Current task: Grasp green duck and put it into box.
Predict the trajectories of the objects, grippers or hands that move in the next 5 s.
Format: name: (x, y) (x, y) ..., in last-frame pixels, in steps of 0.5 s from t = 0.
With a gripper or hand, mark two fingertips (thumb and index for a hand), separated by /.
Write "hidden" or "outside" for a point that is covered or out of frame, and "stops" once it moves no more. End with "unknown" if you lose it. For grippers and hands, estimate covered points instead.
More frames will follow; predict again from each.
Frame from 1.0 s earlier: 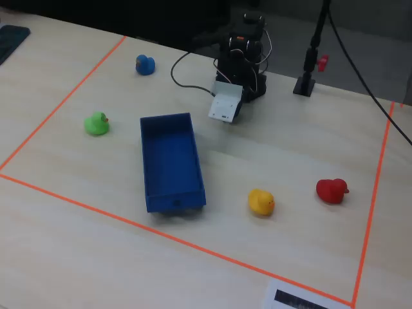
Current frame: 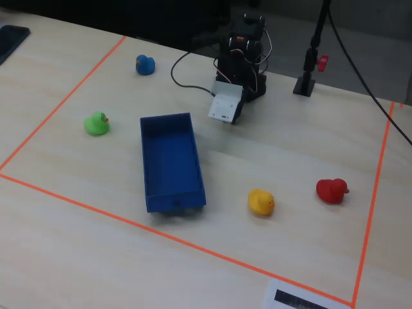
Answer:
green rubber duck: (97, 124) (97, 124) (97, 124) (97, 124) (97, 124) (97, 124) (96, 123) (95, 122) (88, 115) (121, 115) (156, 131)
human hand: outside outside outside outside outside (406, 133)/(409, 153) (404, 137)/(408, 157) (402, 144)/(407, 164) outside outside outside
gripper: (226, 123)/(228, 123) (226, 123)/(229, 124) (226, 123)/(229, 124) (172, 114)/(178, 117) (53, 56)/(58, 62) (64, 92)/(66, 106) (89, 112)/(93, 127) (91, 117)/(95, 130) (85, 116)/(86, 120) (100, 109)/(102, 111) (173, 127)/(176, 128)

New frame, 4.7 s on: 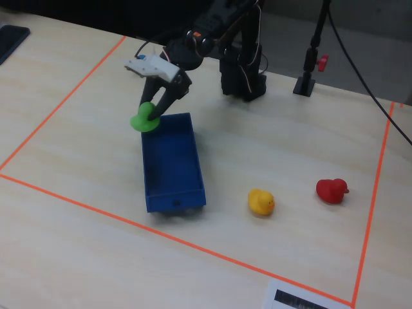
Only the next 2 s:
green rubber duck: (145, 118) (162, 139) (175, 154) (181, 158) (181, 158)
gripper: (137, 118)/(140, 120) (173, 132)/(179, 134) (150, 135)/(160, 141) (204, 117)/(204, 117) (223, 122)/(223, 122)

